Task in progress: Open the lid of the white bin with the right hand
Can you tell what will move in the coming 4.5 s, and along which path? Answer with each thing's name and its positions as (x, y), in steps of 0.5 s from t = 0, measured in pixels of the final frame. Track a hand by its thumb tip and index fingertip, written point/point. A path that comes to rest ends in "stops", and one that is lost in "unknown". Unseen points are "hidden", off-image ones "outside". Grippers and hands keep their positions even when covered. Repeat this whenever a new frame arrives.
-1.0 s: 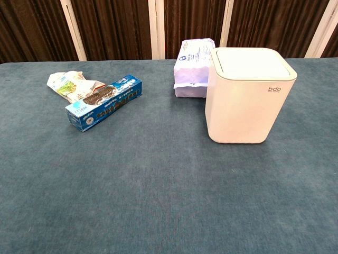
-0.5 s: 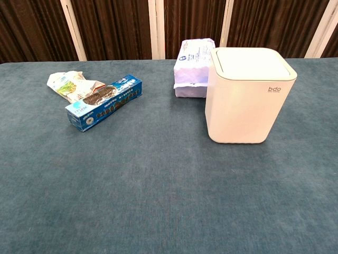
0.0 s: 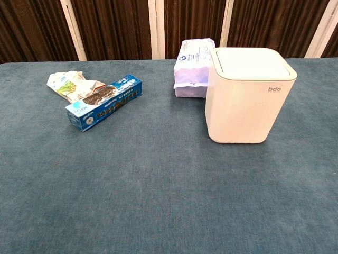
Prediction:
white bin with hinged lid: (248, 94) (248, 94) (248, 94) (248, 94) (248, 94) (248, 94) (248, 94) (249, 86) (248, 77) (248, 77)
right robot hand: outside outside (327, 90)/(309, 44) (298, 96)/(268, 53) (289, 99)/(257, 57) (287, 105)/(258, 68) (288, 108)/(259, 73) (292, 90)/(263, 26) outside outside

